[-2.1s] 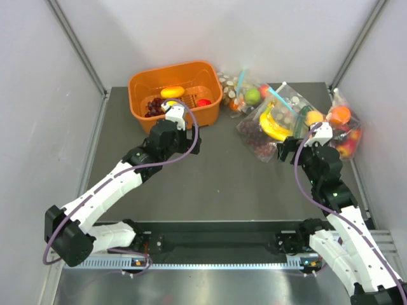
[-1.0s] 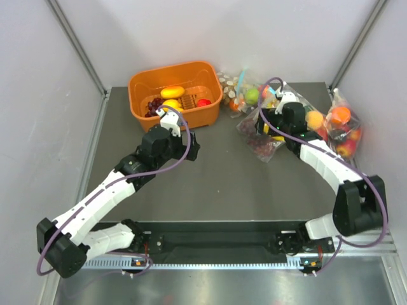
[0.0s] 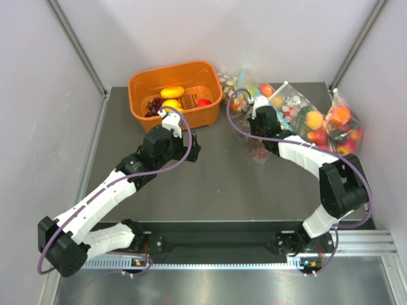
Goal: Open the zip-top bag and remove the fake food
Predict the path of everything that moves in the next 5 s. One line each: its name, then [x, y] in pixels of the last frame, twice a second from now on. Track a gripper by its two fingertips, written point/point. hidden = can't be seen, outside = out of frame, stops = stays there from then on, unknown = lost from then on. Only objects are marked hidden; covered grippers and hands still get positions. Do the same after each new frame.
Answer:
clear zip-top bag with blue seal: [261, 131] [243, 153] [228, 179] [228, 184] [228, 184] [228, 183] [228, 180] [225, 178] [220, 179] [222, 177] [221, 181]
yellow fake banana bunch: [265, 128] [245, 148] [229, 174] [227, 179] [228, 180] [229, 182] [229, 182] [225, 180] [222, 180] [221, 180] [221, 183]
dark red fake grape bunch: [253, 144] [237, 168] [226, 196] [226, 200] [226, 202] [224, 202] [222, 198] [219, 194] [215, 194] [222, 194] [223, 195]
robot's left gripper: [178, 143]/[200, 147] [182, 147]/[203, 153] [193, 146]/[212, 152] [201, 148]/[215, 152] [208, 154]/[209, 154] [206, 152]/[206, 152] [204, 153]/[204, 153] [203, 153]/[203, 153] [198, 155]/[198, 155] [185, 148]/[202, 160] [212, 130]/[224, 148]
robot's right gripper: [253, 129]/[253, 129] [236, 139]/[236, 139] [231, 175]/[231, 175] [228, 184]/[228, 184] [228, 184]/[229, 184] [232, 183]/[249, 171] [252, 166]/[270, 161] [241, 182]/[253, 171] [241, 172]/[245, 169] [245, 168]/[245, 168] [245, 174]/[245, 174]

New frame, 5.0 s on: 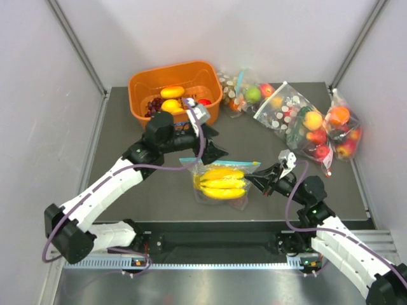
clear zip-top bag with blue seal: [221, 182] [220, 183] [220, 185] [219, 187] [219, 188] stops
robot's left gripper: [219, 134]/[229, 152] [250, 152]/[254, 169] [251, 156]/[255, 168] [255, 165]/[256, 170] [254, 169]/[254, 169] [247, 168]/[247, 168] [245, 173]/[245, 174] [245, 176]/[245, 176] [245, 172]/[245, 173] [244, 170]/[244, 170] [240, 169]/[240, 170]
robot's right gripper: [244, 175]/[244, 175] [243, 177]/[243, 177] [243, 179]/[243, 179] [243, 180]/[243, 180] [246, 178]/[246, 178] [245, 181]/[254, 171] [243, 180]/[248, 169] [239, 178]/[242, 169] [240, 174]/[240, 174] [243, 172]/[243, 172] [246, 171]/[246, 171]

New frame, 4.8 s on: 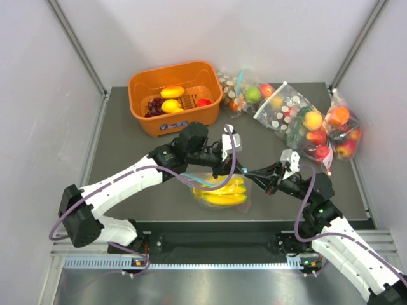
robot's left gripper: [242, 170]/[242, 170] [237, 171]/[237, 172] [240, 176]/[240, 176] [242, 177]/[241, 177] [240, 168]/[240, 181] [238, 160]/[241, 173] [239, 162]/[241, 171] [241, 165]/[242, 176] [240, 170]/[242, 179] [241, 169]/[242, 179] [242, 173]/[242, 175]
robot's right gripper: [245, 172]/[245, 172] [243, 179]/[247, 167] [237, 185]/[241, 169] [232, 182]/[233, 176] [234, 176]/[234, 176] stops

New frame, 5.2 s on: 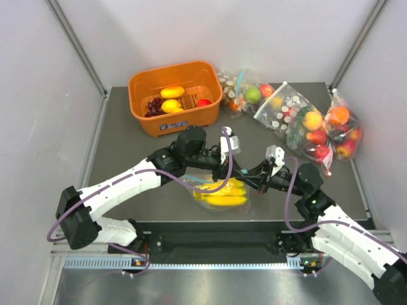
clear zip-top bag with blue seal: [219, 191] [221, 191] [223, 190] [222, 190] [220, 193] [220, 194] [221, 192] [222, 189] [223, 186] [225, 181] [230, 174]
yellow fake banana bunch: [221, 193] [223, 193] [225, 192] [226, 191] [225, 194] [224, 195] [225, 193] [226, 191] [227, 188] [229, 183] [234, 176]
dark red fake grape bunch: [224, 198] [228, 200] [230, 201] [231, 201] [230, 201] [230, 201] [231, 200] [231, 199] [231, 197] [229, 192] [228, 190]
robot's left gripper: [243, 173]/[243, 175] [242, 173]/[243, 175] [240, 173]/[240, 175] [236, 169]/[237, 170] [233, 176]/[233, 178] [232, 178]/[232, 180] [232, 178]/[232, 180] [232, 174]/[232, 175] [230, 169]/[230, 171] [228, 166]/[229, 168] [226, 163]/[227, 164]
robot's right gripper: [235, 176]/[235, 176] [239, 175]/[239, 175] [242, 174]/[242, 174] [243, 168]/[243, 168] [235, 179]/[241, 156] [234, 183]/[236, 167] [234, 179]/[234, 176] [240, 170]/[240, 170] [244, 161]/[244, 161] [245, 151]/[245, 151] [252, 140]/[252, 140]

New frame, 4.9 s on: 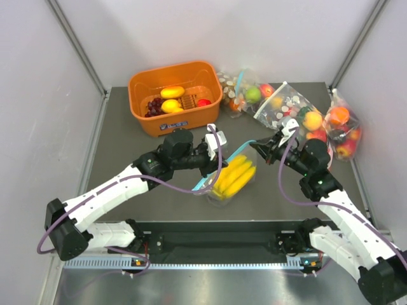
clear zip-top bag with blue seal: [230, 174] [232, 169] [232, 167] [226, 170] [227, 170] [227, 170] [227, 170] [227, 170] [226, 171] [235, 166] [246, 160]
yellow fake banana bunch: [233, 177] [235, 171] [234, 168] [227, 174] [228, 173] [228, 172] [228, 172] [227, 172] [225, 172] [233, 167] [244, 161]
dark red fake grape bunch: [228, 190] [227, 187] [225, 186] [222, 192] [223, 192] [224, 192] [225, 192] [225, 192] [224, 192] [233, 189] [247, 180]
robot's left gripper: [227, 163]/[227, 165] [223, 164]/[224, 166] [214, 172]/[215, 173] [203, 182]/[204, 183] [213, 181]/[214, 182] [220, 180]/[222, 181] [221, 182]/[222, 183] [212, 162]/[225, 174] [208, 149]/[224, 155] [223, 158]/[223, 158] [241, 147]/[241, 147]
robot's right gripper: [251, 141]/[251, 141] [257, 133]/[257, 133] [259, 128]/[259, 128] [268, 119]/[268, 119] [246, 138]/[258, 130] [240, 152]/[253, 147] [231, 159]/[236, 158] [235, 154]/[235, 154] [236, 156]/[236, 156] [243, 155]/[243, 155] [277, 130]/[277, 130]

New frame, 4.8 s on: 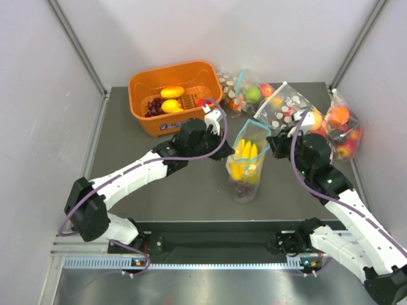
clear zip-top bag with blue seal: [247, 159] [245, 161] [245, 163] [246, 165] [247, 167] [246, 168] [244, 169] [245, 171] [248, 173] [250, 175] [251, 176]
yellow fake banana bunch: [244, 161] [245, 160] [244, 161] [245, 164] [246, 167] [246, 168] [246, 169] [245, 168] [246, 169] [244, 173] [243, 175]
dark red fake grape bunch: [244, 186] [254, 166] [257, 159] [256, 161] [256, 162] [255, 162] [254, 162] [253, 162] [252, 160] stops
robot's left gripper: [234, 151]/[234, 151] [228, 159]/[228, 159] [209, 168]/[213, 169] [218, 162]/[226, 170] [231, 168]/[236, 175] [242, 173]/[248, 181] [246, 174]/[252, 181] [252, 176]/[258, 184] [259, 186]/[265, 195] [263, 185]/[269, 195] [262, 185]/[271, 196]
robot's right gripper: [268, 137]/[268, 137] [263, 143]/[263, 143] [241, 156]/[241, 156] [236, 154]/[236, 154] [236, 155]/[236, 155] [235, 157]/[235, 157] [244, 157]/[263, 155] [255, 167]/[274, 169] [258, 169]/[274, 171] [264, 176]/[264, 176] [262, 175]/[262, 175]

